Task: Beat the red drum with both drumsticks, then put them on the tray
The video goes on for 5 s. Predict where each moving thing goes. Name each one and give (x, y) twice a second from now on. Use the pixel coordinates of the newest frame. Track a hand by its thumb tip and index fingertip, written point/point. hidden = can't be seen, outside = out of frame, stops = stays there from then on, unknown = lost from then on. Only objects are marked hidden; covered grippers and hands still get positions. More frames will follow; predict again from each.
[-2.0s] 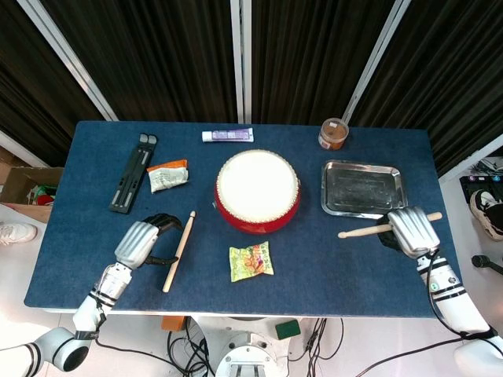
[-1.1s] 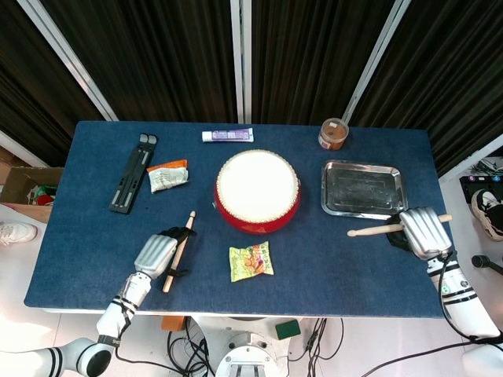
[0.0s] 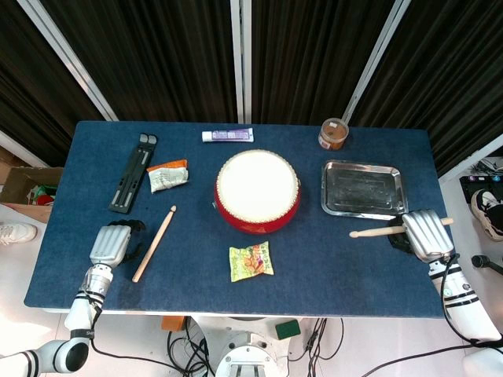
wooden drumstick: (155, 243) (155, 243) (160, 246) (166, 249) (165, 248) (149, 247) (149, 251) (150, 250) (149, 249) (149, 241) (137, 224)
wooden drumstick: (402, 229) (407, 229) (410, 229) (414, 231) (417, 231) (420, 232) (421, 233) (420, 233) (422, 233) (426, 232) (421, 236)
left robot hand: (141, 245)/(145, 229) (156, 242)/(155, 223) (160, 243)/(160, 228) (176, 254)/(169, 232) (171, 248)/(167, 231) (155, 251)/(157, 234) (156, 255)/(164, 235) (160, 253)/(166, 240) (160, 252)/(165, 240) (160, 246)/(161, 235) (138, 228)/(140, 215)
right robot hand: (391, 236)/(389, 223) (395, 236)/(395, 223) (398, 236)/(397, 224) (401, 237)/(400, 224) (404, 238)/(403, 225) (406, 239)/(406, 227) (408, 240)/(407, 228) (407, 239)/(407, 227) (408, 239)/(408, 228) (412, 238)/(412, 227) (407, 242)/(407, 231)

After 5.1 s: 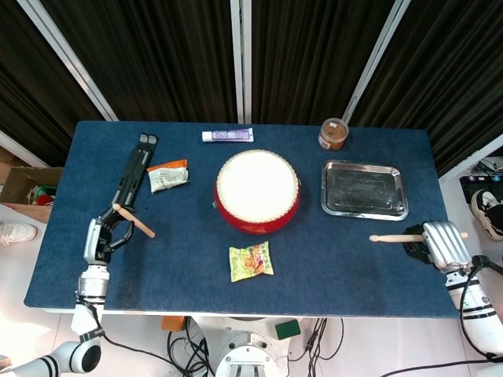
wooden drumstick: (134, 221) (125, 224) (126, 231) (142, 235) (150, 238) (146, 233) (147, 233) (149, 229) (171, 194) (200, 176) (203, 177)
wooden drumstick: (419, 237) (418, 239) (419, 240) (421, 239) (423, 238) (420, 238) (414, 238) (396, 227) (355, 199) (325, 183) (335, 183)
left robot hand: (132, 224)/(134, 210) (126, 219)/(137, 218) (140, 227)/(145, 231) (168, 242)/(163, 237) (174, 246)/(162, 243) (167, 240)/(158, 242) (159, 237)/(157, 240) (159, 237)/(161, 226) (179, 203)/(183, 192) (206, 186)/(208, 174) (209, 187)/(211, 175)
right robot hand: (406, 243)/(406, 232) (405, 245)/(406, 234) (406, 246)/(406, 235) (408, 246)/(408, 235) (409, 245)/(409, 234) (406, 245)/(406, 234) (401, 244)/(401, 233) (386, 234)/(385, 222) (348, 207)/(346, 195) (321, 192)/(317, 180) (330, 191)/(327, 179)

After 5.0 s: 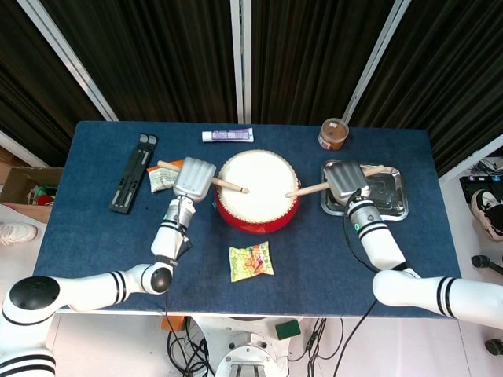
wooden drumstick: (203, 177) (201, 175) (204, 180) (202, 176) (197, 175) (183, 173) (171, 176) (164, 176) (170, 174) (200, 178) (218, 181)
wooden drumstick: (335, 183) (326, 184) (323, 175) (320, 182) (334, 182) (386, 181) (390, 191) (372, 192) (366, 180) (367, 169) (368, 174)
left robot hand: (209, 187)/(211, 175) (207, 185)/(209, 173) (210, 190)/(213, 179) (208, 186)/(210, 174) (204, 185)/(206, 174) (190, 182)/(192, 171) (182, 184)/(185, 172) (175, 184)/(177, 171) (183, 181)/(184, 170) (209, 187)/(211, 175) (227, 188)/(228, 177)
right robot hand: (330, 191)/(327, 179) (322, 193)/(318, 181) (318, 185)/(316, 172) (317, 191)/(314, 179) (329, 190)/(327, 178) (377, 188)/(379, 174) (383, 199)/(384, 185) (369, 206)/(369, 183) (373, 206)/(372, 166) (343, 202)/(343, 163) (300, 199)/(296, 167)

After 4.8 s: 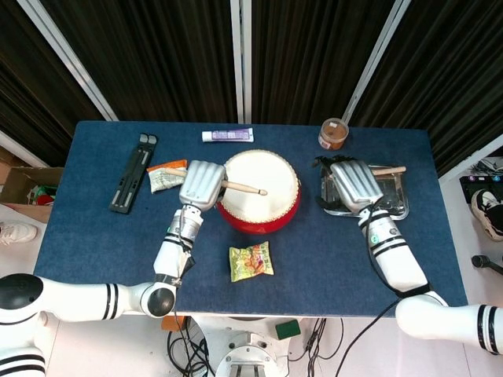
wooden drumstick: (215, 181) (222, 179) (226, 181) (227, 180) (230, 178) (248, 177) (292, 181) (370, 182) (420, 186) (394, 189) (369, 191)
left robot hand: (224, 189)/(226, 177) (230, 187)/(231, 175) (233, 189)/(235, 177) (235, 190)/(236, 177) (232, 189)/(236, 166) (224, 188)/(231, 145) (207, 184)/(212, 133) (189, 182)/(187, 130) (177, 188)/(173, 136) (169, 195)/(165, 143) (162, 199)/(155, 147)
right robot hand: (317, 199)/(313, 165) (274, 200)/(272, 171) (262, 196)/(262, 176) (255, 191)/(255, 179) (258, 188)/(259, 178) (273, 187)/(274, 176) (305, 187)/(306, 176) (367, 187)/(368, 175) (409, 193)/(412, 176) (390, 197)/(392, 172) (354, 196)/(355, 174)

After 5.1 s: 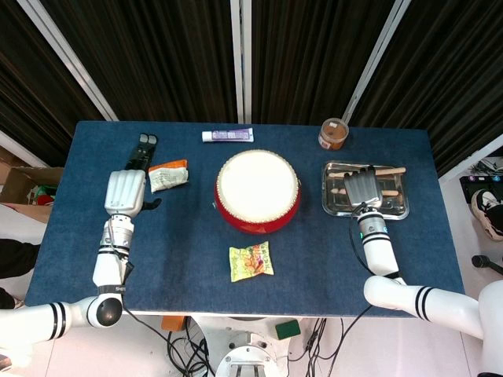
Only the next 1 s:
left robot hand: (160, 200)/(152, 148) (128, 195)/(126, 145) (92, 234)/(86, 182)
right robot hand: (347, 196)/(347, 174) (353, 198)/(351, 170) (407, 227)/(409, 182)

